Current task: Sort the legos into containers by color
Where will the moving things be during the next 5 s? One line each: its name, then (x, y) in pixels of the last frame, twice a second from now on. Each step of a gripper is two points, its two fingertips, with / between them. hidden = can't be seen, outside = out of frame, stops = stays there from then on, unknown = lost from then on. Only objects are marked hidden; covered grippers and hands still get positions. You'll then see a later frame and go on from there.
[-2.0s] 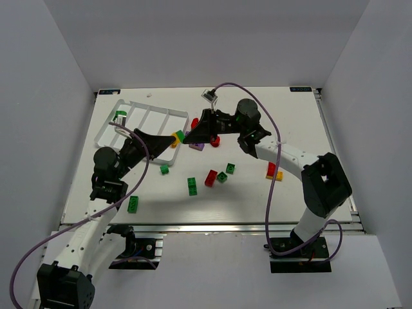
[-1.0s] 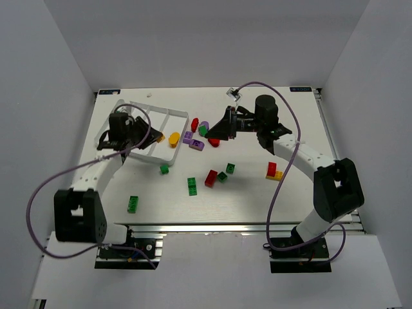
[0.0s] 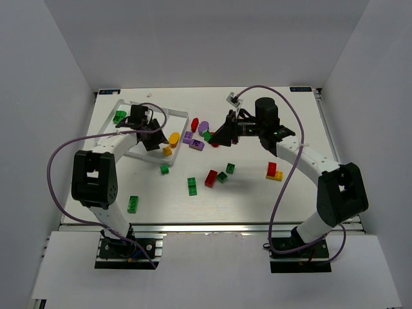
small green brick: (207, 136) (204, 139) (201, 146) (199, 147) (198, 147) (197, 148) (196, 149) (196, 150) (168, 142) (142, 132) (121, 123)
robot's left gripper: (159, 147)/(167, 142) (161, 140)/(170, 135) (179, 140)/(187, 133) (187, 145)/(194, 138) (192, 145)/(198, 140) (193, 148)/(199, 143) (194, 150)/(199, 145) (195, 150)/(198, 147) (157, 139)/(161, 136) (114, 130)/(118, 127) (102, 122)/(105, 118)
robot's right gripper: (209, 140)/(211, 137) (207, 141)/(210, 135) (203, 151)/(205, 145) (201, 152)/(203, 145) (199, 152)/(201, 145) (199, 152)/(201, 146) (199, 152)/(200, 146) (197, 155)/(200, 143) (198, 161)/(203, 143) (206, 151)/(206, 151) (210, 147)/(211, 146)

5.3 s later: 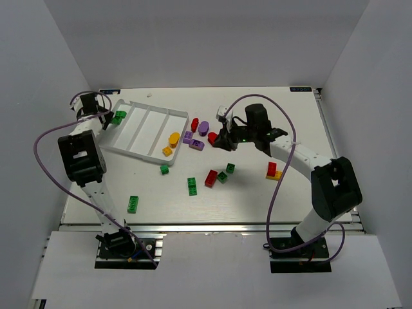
small green brick: (108, 118) (112, 125) (114, 129) stops
green rectangular brick: (192, 189) (192, 189) (192, 189) (192, 189) (192, 189) (192, 189) (192, 189) (192, 189) (188, 173) (182, 152) (181, 146)
green square brick: (192, 182) (192, 182) (192, 182) (192, 182) (192, 182) (192, 182) (192, 182) (191, 182) (188, 166) (185, 144) (184, 138)
robot's left gripper: (107, 123)/(110, 116) (107, 126)/(112, 117) (95, 139)/(106, 122) (108, 167)/(120, 151) (117, 176)/(129, 160) (109, 177)/(122, 160) (110, 180)/(123, 163) (113, 181)/(125, 163) (139, 179)/(144, 164) (147, 163)/(148, 152) (167, 160)/(166, 148)
robot's right gripper: (212, 145)/(214, 141) (213, 152)/(215, 142) (214, 157)/(217, 139) (211, 169)/(209, 152) (197, 187)/(195, 171) (192, 188)/(190, 173) (191, 188)/(189, 175) (190, 185)/(189, 178) (185, 178)/(185, 171) (180, 142)/(182, 135) (183, 141)/(186, 135)

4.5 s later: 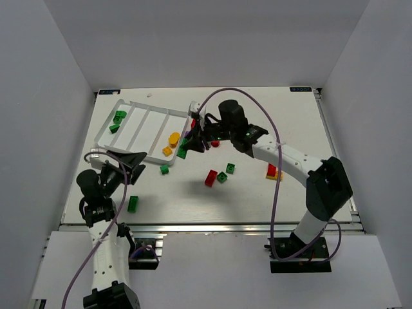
green rectangular brick: (182, 152) (181, 146) (181, 143) (181, 145) (180, 145) (180, 145) (175, 147) (158, 144) (122, 132) (108, 123) (110, 119)
green square brick: (185, 144) (184, 138) (185, 136) (185, 138) (183, 139) (183, 139) (184, 140) (186, 139) (198, 137) (203, 134) (205, 132)
robot's left gripper: (145, 165)/(146, 153) (164, 163)/(164, 151) (171, 154)/(168, 142) (170, 146)/(172, 136) (174, 155)/(182, 149) (177, 156)/(186, 152) (180, 153)/(185, 151) (182, 153)/(184, 153) (149, 143)/(151, 142) (118, 132)/(120, 130) (108, 121)/(110, 119)
robot's right gripper: (182, 147)/(184, 140) (181, 139)/(184, 132) (182, 139)/(186, 132) (182, 133)/(185, 126) (181, 141)/(184, 135) (180, 143)/(183, 137) (180, 144)/(183, 138) (180, 144)/(183, 137) (187, 142)/(190, 136) (198, 139)/(202, 133) (201, 136)/(205, 130)

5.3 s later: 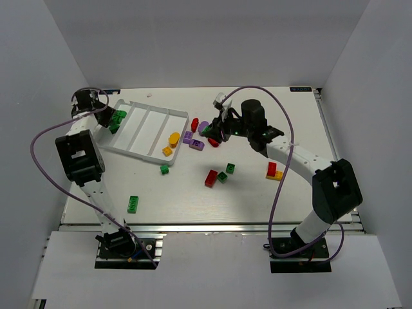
green square brick: (207, 131) (204, 136) (202, 142) (190, 158) (189, 163) (188, 162) (188, 161) (183, 159) (150, 144) (114, 132) (111, 130)
robot's left gripper: (112, 120)/(116, 113) (114, 120)/(117, 114) (124, 133)/(129, 125) (160, 147)/(164, 140) (177, 153)/(180, 148) (183, 161)/(186, 157) (188, 163)/(191, 160) (187, 160)/(189, 158) (136, 140)/(139, 136) (108, 128)/(110, 124) (106, 119)/(108, 115)
robot's right gripper: (204, 133)/(207, 128) (202, 139)/(204, 133) (200, 146)/(201, 139) (188, 163)/(187, 155) (187, 168)/(186, 160) (187, 165)/(186, 158) (186, 164)/(185, 157) (187, 169)/(186, 149) (200, 157)/(204, 141) (209, 149)/(209, 149) (211, 149)/(211, 149)

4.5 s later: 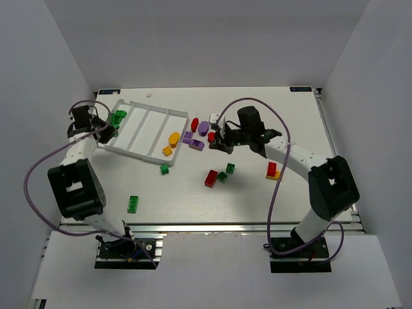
green square brick: (114, 133) (111, 130) (108, 127) stops
robot's left gripper: (113, 134)/(116, 130) (107, 120)/(108, 115) (105, 122)/(107, 118) (104, 129)/(108, 122) (100, 135)/(106, 126) (100, 167)/(111, 150) (123, 192)/(137, 176) (127, 200)/(146, 190) (126, 201)/(146, 194) (128, 200)/(147, 196) (132, 203)/(146, 199)
robot's right gripper: (209, 147)/(209, 147) (211, 150)/(211, 150) (212, 149)/(212, 149) (211, 150)/(212, 149) (211, 157)/(213, 146) (212, 158)/(214, 144) (216, 164)/(218, 153) (216, 166)/(217, 155) (217, 162)/(218, 151) (218, 159)/(220, 149) (221, 155)/(224, 145)

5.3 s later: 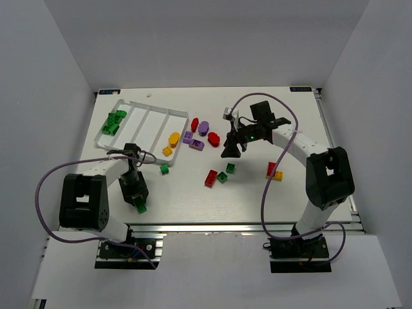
long green brick: (140, 205) (142, 184) (118, 135) (107, 124) (105, 133) (104, 142) hidden (104, 142) stops
robot's left gripper: (134, 205)/(144, 201) (138, 186)/(145, 182) (114, 136)/(119, 130) (100, 125)/(105, 120) (94, 129)/(100, 123) (95, 133)/(105, 124) (91, 150)/(105, 134) (114, 167)/(127, 153) (119, 175)/(131, 161) (126, 174)/(136, 161) (157, 165)/(164, 155)
robot's right gripper: (221, 156)/(224, 146) (221, 156)/(224, 146) (222, 154)/(224, 144) (222, 154)/(224, 144) (221, 153)/(224, 143) (221, 153)/(225, 142) (233, 166)/(234, 149) (234, 171)/(233, 154) (231, 174)/(231, 159) (229, 170)/(229, 163) (217, 159)/(217, 152)

